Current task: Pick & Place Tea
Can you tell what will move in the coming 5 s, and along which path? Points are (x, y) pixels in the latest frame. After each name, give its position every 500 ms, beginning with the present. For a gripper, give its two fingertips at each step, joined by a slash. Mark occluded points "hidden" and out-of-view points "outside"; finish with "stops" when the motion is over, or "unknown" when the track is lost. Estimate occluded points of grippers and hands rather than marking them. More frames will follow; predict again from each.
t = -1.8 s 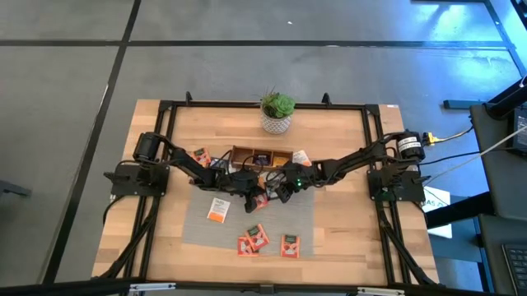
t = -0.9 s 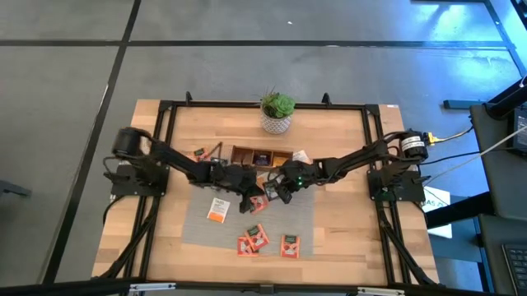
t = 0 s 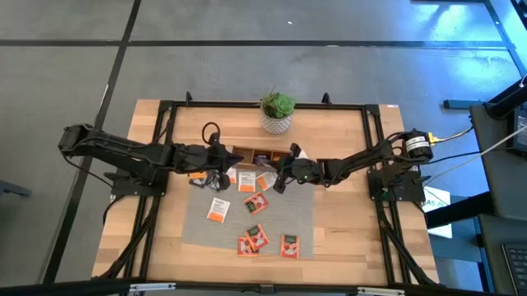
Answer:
black tea packet: (264, 163) (261, 165) (261, 163) (261, 158) (260, 153) stops
robot's left gripper: (244, 158)/(244, 158) (243, 158)/(243, 159) (243, 159)/(243, 159) (243, 159)/(243, 159) (243, 159)/(243, 159) (243, 159)/(243, 159) (243, 160)/(243, 160) (243, 160)/(243, 160) (247, 169)/(247, 169) (251, 174)/(251, 174) (251, 175)/(251, 175)
robot's right gripper: (268, 162)/(268, 162) (264, 166)/(264, 166) (263, 163)/(264, 163) (265, 159)/(265, 159) (266, 153)/(266, 153) (264, 151)/(264, 151) (264, 150)/(267, 145) (262, 147)/(266, 141) (283, 180)/(284, 174) (275, 179)/(276, 173) (275, 168)/(277, 162)

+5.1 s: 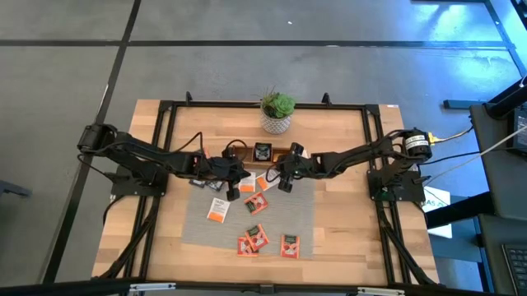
robot's left gripper: (251, 175)/(251, 175) (251, 175)/(251, 175) (251, 175)/(251, 175) (244, 175)/(244, 175) (257, 184)/(257, 184) (263, 188)/(263, 188) (261, 189)/(261, 189) stops
robot's right gripper: (275, 168)/(277, 162) (277, 157)/(280, 151) (278, 150)/(281, 145) (272, 166)/(274, 160) (268, 181)/(270, 176) (273, 180)/(277, 177) (274, 180)/(279, 178) (276, 179)/(280, 176) (275, 179)/(280, 176) (272, 177)/(276, 174) (270, 186)/(275, 181)

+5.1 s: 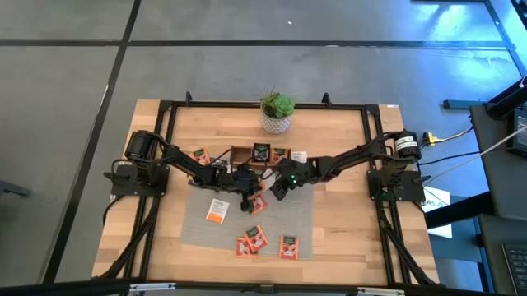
white and orange tea packet: (267, 179) (265, 179) (265, 179) (263, 183) (258, 178) (247, 155) (242, 142) (240, 145) (240, 147) stops
robot's left gripper: (259, 192)/(259, 192) (259, 192)/(259, 192) (259, 192)/(259, 192) (259, 192)/(259, 192) (253, 186)/(253, 186) (232, 171)/(232, 171) (225, 169)/(225, 170) stops
robot's right gripper: (270, 189)/(275, 183) (266, 181)/(273, 174) (266, 184)/(272, 178) (268, 182)/(270, 181) (267, 181)/(267, 181) (253, 150)/(253, 150) (245, 145)/(245, 145) (245, 148)/(245, 148) (246, 148)/(246, 147) (247, 145)/(247, 141) (252, 153)/(253, 147)

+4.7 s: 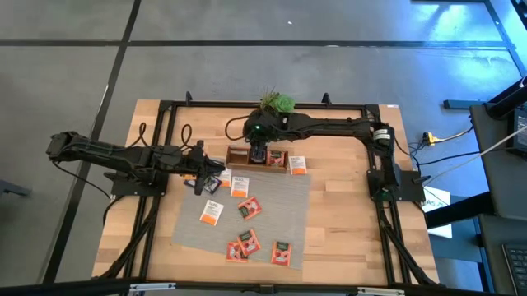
robot's left gripper: (225, 168)/(225, 169) (227, 175)/(227, 176) (238, 177)/(238, 177) (240, 178)/(240, 178) (240, 178)/(240, 178) (242, 166)/(242, 166) (241, 158)/(241, 158) (239, 148)/(239, 148) (239, 138)/(239, 138) (243, 169)/(243, 169) (241, 161)/(241, 161)
robot's right gripper: (248, 138)/(249, 134) (250, 168)/(251, 163) (249, 172)/(249, 167) (266, 171)/(267, 166) (285, 172)/(286, 167) stops

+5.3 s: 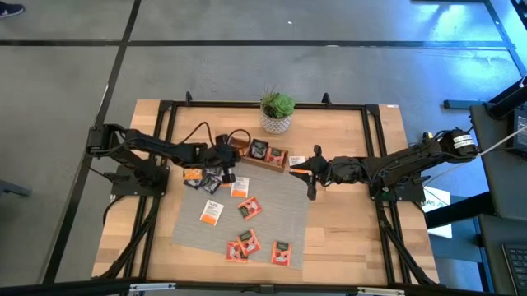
robot's left gripper: (240, 158)/(240, 158) (239, 150)/(239, 150) (239, 147)/(239, 147) (241, 145)/(241, 145) (241, 145)/(241, 145) (241, 145)/(241, 145) (241, 146)/(241, 146) (241, 146)/(241, 146) (240, 144)/(240, 144) (240, 142)/(240, 142) (240, 138)/(240, 138)
robot's right gripper: (289, 172)/(290, 167) (289, 172)/(290, 167) (289, 172)/(290, 167) (284, 172)/(285, 167) (258, 166)/(260, 161) (251, 166)/(256, 154) (253, 162)/(256, 155) (256, 160)/(257, 157) (256, 165)/(256, 164) (255, 170)/(255, 167) (249, 169)/(250, 161)

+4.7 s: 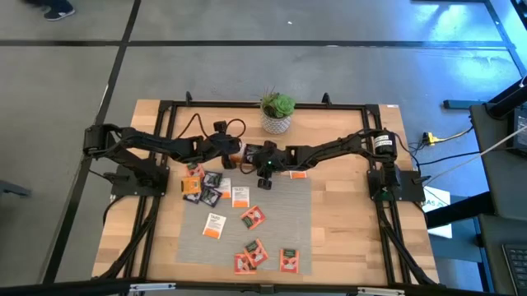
white and orange tea packet: (296, 169) (296, 169) (296, 169) (296, 169) (296, 169) (297, 168) (298, 166) (290, 163) (269, 158) (247, 153) (234, 150)
robot's left gripper: (240, 140)/(240, 140) (241, 145)/(241, 145) (256, 171)/(256, 171) (261, 177)/(261, 177) (260, 177)/(260, 177) (260, 176)/(260, 176) (259, 176)/(259, 176) (254, 167)/(254, 168) (229, 156)/(229, 156) (220, 154)/(221, 154) (220, 155)/(220, 155)
robot's right gripper: (253, 170)/(254, 164) (252, 171)/(253, 163) (287, 175)/(289, 167) (297, 157)/(302, 152) (297, 164)/(301, 159) (301, 166)/(304, 162) (302, 163)/(302, 163) (299, 152)/(299, 152) (267, 139)/(267, 139) (237, 144)/(237, 144) (237, 149)/(237, 148)

